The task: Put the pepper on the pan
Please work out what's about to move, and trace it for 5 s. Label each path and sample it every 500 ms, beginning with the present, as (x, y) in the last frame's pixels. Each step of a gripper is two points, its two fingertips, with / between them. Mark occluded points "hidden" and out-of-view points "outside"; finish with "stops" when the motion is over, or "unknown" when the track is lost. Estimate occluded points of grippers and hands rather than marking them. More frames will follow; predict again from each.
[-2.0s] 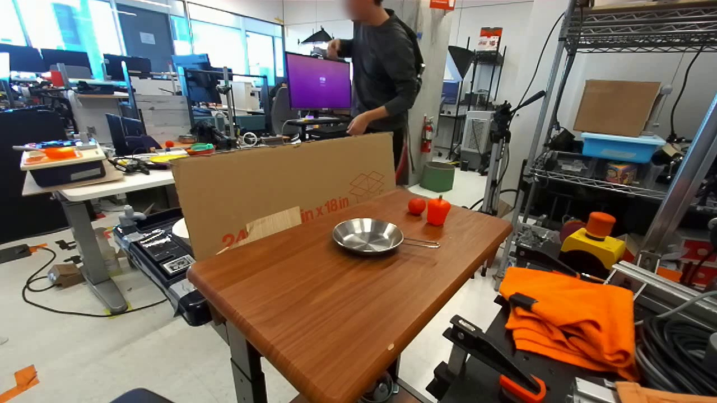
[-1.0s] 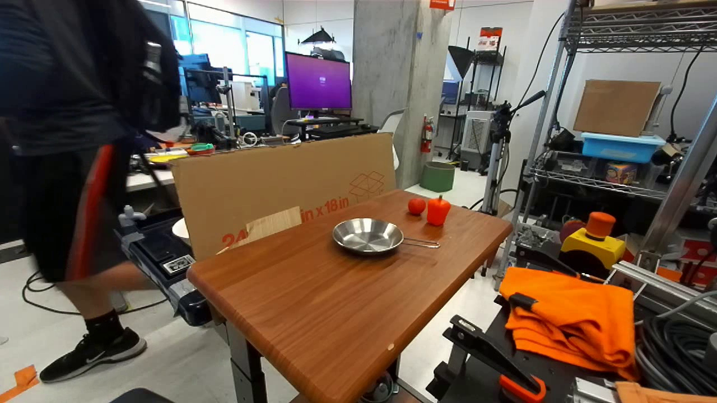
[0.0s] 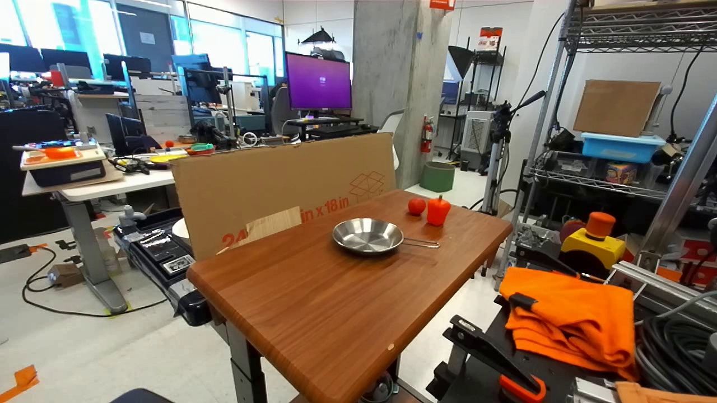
gripper: outside outside outside outside outside outside (498, 26)/(474, 26) (489, 50)/(474, 58) (495, 42)/(482, 48) (486, 31)/(464, 37) (466, 31)/(445, 36)

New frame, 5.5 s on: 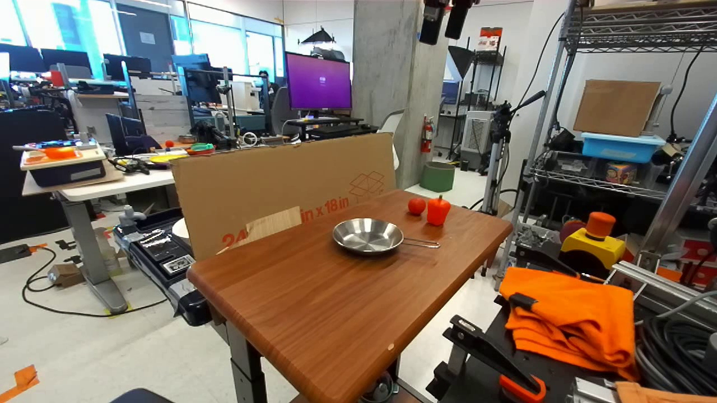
gripper: (452, 37)/(430, 43) (456, 59)/(437, 68) (462, 72)/(445, 85) (462, 81)/(447, 95) (465, 82)/(443, 94) (473, 84)/(446, 97) (472, 86)/(447, 99) (469, 83)/(445, 92) (467, 75)/(446, 78) (478, 52)/(454, 48) (507, 28)/(475, 19)

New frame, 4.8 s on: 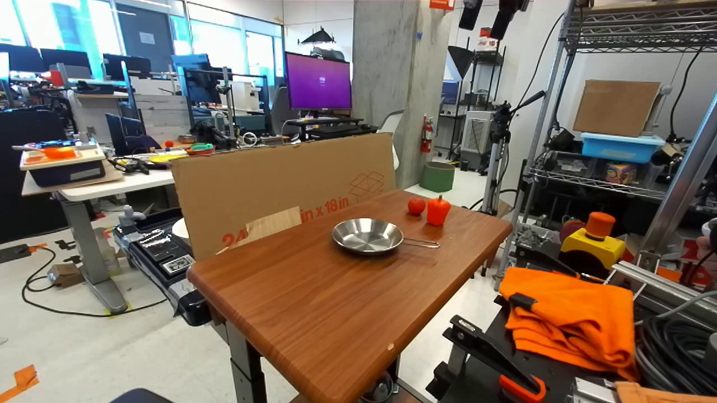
gripper: (495, 39)/(468, 30) (511, 18)/(474, 8) (512, 42)/(471, 37) (524, 69)/(482, 67) (518, 79)/(476, 78) (515, 103)/(473, 105) (513, 109)/(470, 110) (495, 99)/(453, 97) (486, 102)/(448, 99) (489, 114)/(453, 113) (491, 128)/(457, 128)

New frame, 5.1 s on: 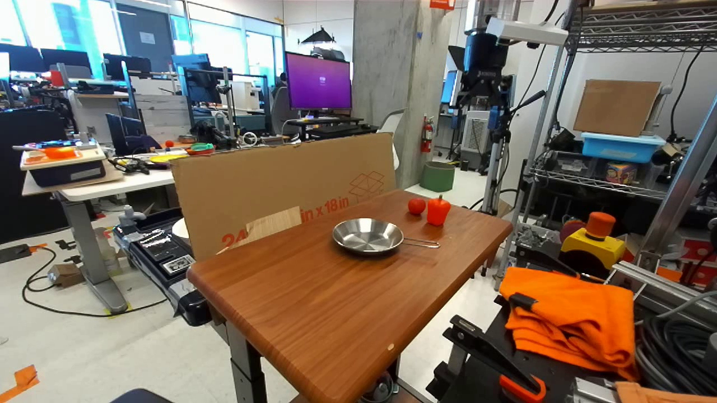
gripper: (491, 129)/(457, 130) (491, 136)/(458, 138) (477, 110)/(446, 107) (474, 97)/(446, 92) (479, 109)/(452, 105) (484, 126)/(457, 124) (492, 139)/(464, 138) (495, 144)/(466, 143) (490, 137)/(461, 136) (484, 111)/(453, 107) (486, 111)/(453, 108)

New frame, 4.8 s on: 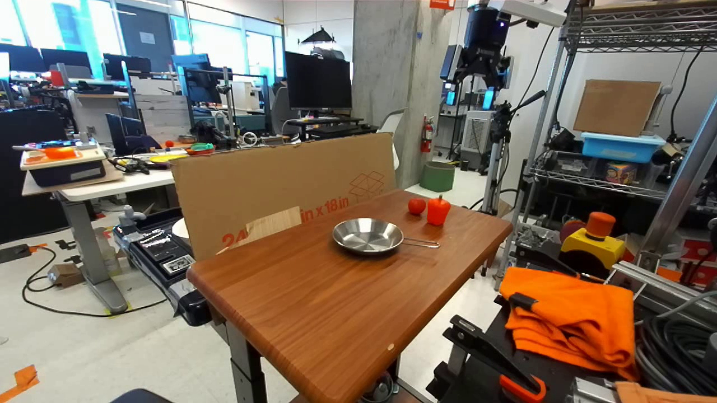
gripper: (486, 109)/(453, 106) (487, 117)/(453, 115) (494, 138)/(459, 138) (497, 146)/(462, 148) (503, 155)/(467, 158) (493, 147)/(460, 148) (479, 134)/(456, 136) (480, 150)/(460, 153) (485, 164)/(466, 169) (491, 174)/(472, 180) (494, 180)/(475, 188)

